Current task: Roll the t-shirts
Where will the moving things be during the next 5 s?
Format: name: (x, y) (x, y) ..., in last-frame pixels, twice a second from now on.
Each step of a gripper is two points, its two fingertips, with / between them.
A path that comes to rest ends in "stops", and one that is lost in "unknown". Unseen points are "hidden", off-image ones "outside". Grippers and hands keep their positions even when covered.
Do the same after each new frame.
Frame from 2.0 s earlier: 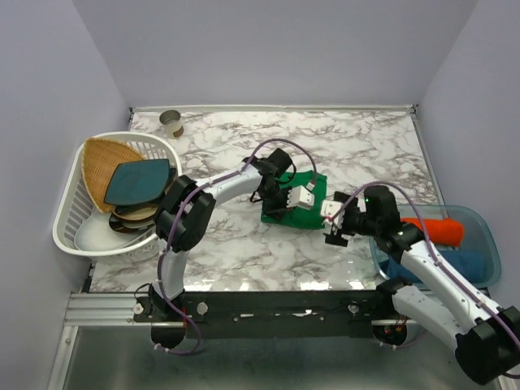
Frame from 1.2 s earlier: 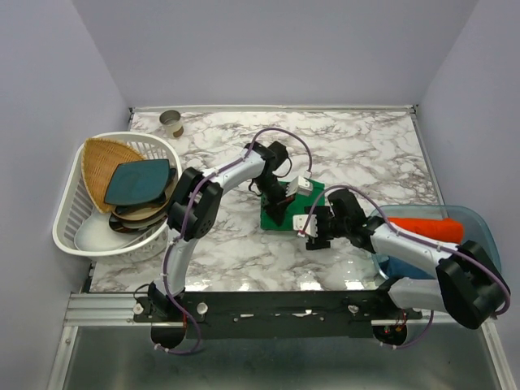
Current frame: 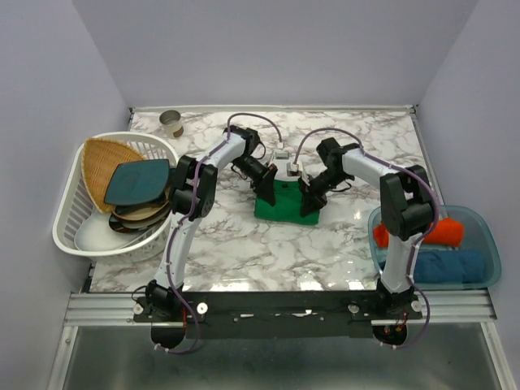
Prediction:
green t-shirt: (288, 202) (292, 202) (289, 199) (291, 200) (292, 206) (292, 206) (292, 206) (292, 206) (288, 215) (294, 214) (296, 212)
robot's left gripper: (274, 202)/(274, 204) (260, 182)/(263, 188) (265, 155)/(271, 181) (269, 192)/(269, 219) (275, 212)/(269, 235) (281, 209)/(274, 228) (283, 206)/(278, 218) (281, 205)/(279, 211) (275, 221)/(273, 224) (286, 216)/(285, 220) (292, 215)/(292, 217)
robot's right gripper: (302, 214)/(302, 213) (305, 211)/(304, 210) (302, 207)/(302, 207) (302, 213)/(303, 214) (301, 217)/(301, 218) (300, 217)/(301, 218) (300, 217)/(301, 218) (303, 204)/(305, 207) (333, 212)/(340, 197) (323, 242)/(322, 212) (314, 243)/(309, 216)

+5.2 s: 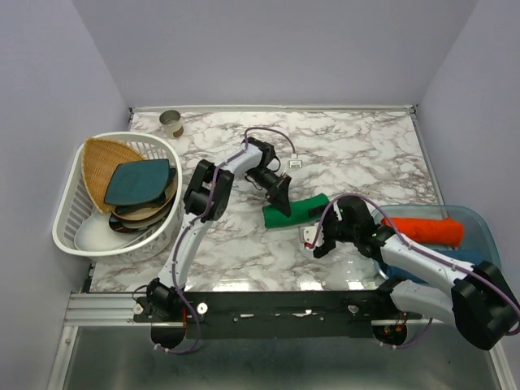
green t-shirt: (297, 211) (292, 212) (293, 204) (291, 198) (297, 209) (304, 225) (306, 236) (310, 239) (310, 240) (312, 242) (315, 245)
robot's left gripper: (290, 214)/(290, 215) (286, 217)/(288, 214) (287, 205)/(288, 202) (283, 201)/(286, 192) (268, 173)/(279, 177) (238, 154)/(254, 172) (269, 217)/(268, 245) (289, 225)/(287, 252) (289, 228)/(289, 253) (290, 234)/(288, 254) (292, 239)/(290, 259)
robot's right gripper: (311, 237)/(308, 210) (304, 228)/(301, 204) (294, 216)/(289, 194) (290, 205)/(287, 196) (297, 215)/(294, 207) (298, 232)/(296, 227) (299, 239)/(299, 236) (301, 240)/(302, 238) (302, 242)/(303, 240) (308, 240)/(311, 229) (326, 221)/(335, 199)

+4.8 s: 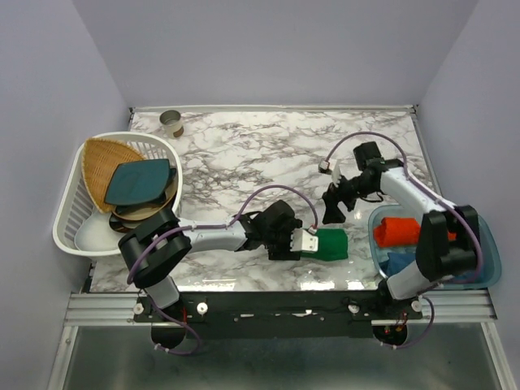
green t-shirt: (314, 244) (317, 248) (316, 248) (315, 246) (313, 245) (310, 244) (309, 245) (307, 247) (307, 247) (305, 241) (313, 231)
robot's left gripper: (290, 237)/(289, 256) (294, 241)/(292, 259) (294, 240)/(294, 258) (292, 241)/(293, 257) (292, 241)/(293, 256) (287, 240)/(289, 254) (285, 235)/(290, 258) (267, 232)/(272, 256) (254, 223)/(263, 247) (248, 203)/(260, 227) (236, 174)/(251, 198)
robot's right gripper: (322, 222)/(328, 204) (330, 225)/(337, 198) (322, 260)/(321, 231) (315, 261)/(312, 233) (313, 257)/(311, 230) (306, 254)/(303, 229) (307, 257)/(305, 231) (304, 253)/(300, 228) (310, 261)/(307, 238) (298, 250)/(297, 240) (308, 241)/(305, 229)

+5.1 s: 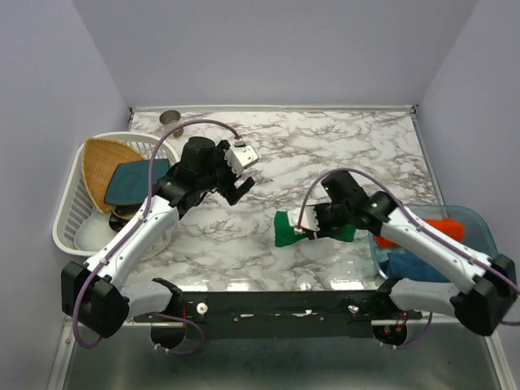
green t-shirt: (314, 228) (376, 224) (422, 222) (431, 223) (424, 223) (426, 231) (429, 234) (429, 237) stops
robot's left gripper: (234, 165)/(249, 189) (241, 152)/(256, 175) (244, 147)/(258, 170) (242, 151)/(254, 174) (239, 153)/(251, 177) (235, 160)/(247, 184) (238, 161)/(250, 185) (241, 167)/(253, 192) stops
robot's right gripper: (314, 231)/(311, 218) (385, 228)/(385, 215) (425, 228)/(428, 215) (428, 235)/(432, 224) (420, 233)/(424, 222) (425, 250)/(433, 225) (434, 230)/(446, 202) (418, 223)/(429, 200) (416, 232)/(424, 209) (417, 237)/(423, 215) (423, 226)/(433, 203)

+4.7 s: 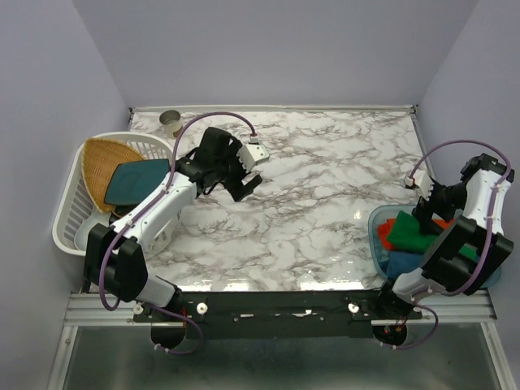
green t-shirt: (431, 239) (431, 239) (430, 239) (430, 242) (431, 242) (430, 240) (421, 246) (419, 245) (418, 245) (418, 244) (425, 240)
robot's left gripper: (240, 169)/(253, 191) (241, 166)/(255, 187) (240, 165)/(254, 185) (240, 167)/(254, 186) (242, 168)/(256, 187) (242, 169)/(256, 188) (243, 168)/(257, 186) (245, 152)/(259, 172) (246, 151)/(259, 172) (249, 146)/(263, 165) (250, 147)/(263, 165)
robot's right gripper: (420, 232)/(428, 210) (423, 229)/(433, 206) (422, 239)/(430, 216) (421, 242)/(425, 229) (427, 246)/(427, 240) (433, 233)/(433, 227) (416, 255)/(414, 232) (422, 217)/(425, 185) (409, 240)/(409, 240) (428, 275)/(428, 275) (460, 259)/(460, 259)

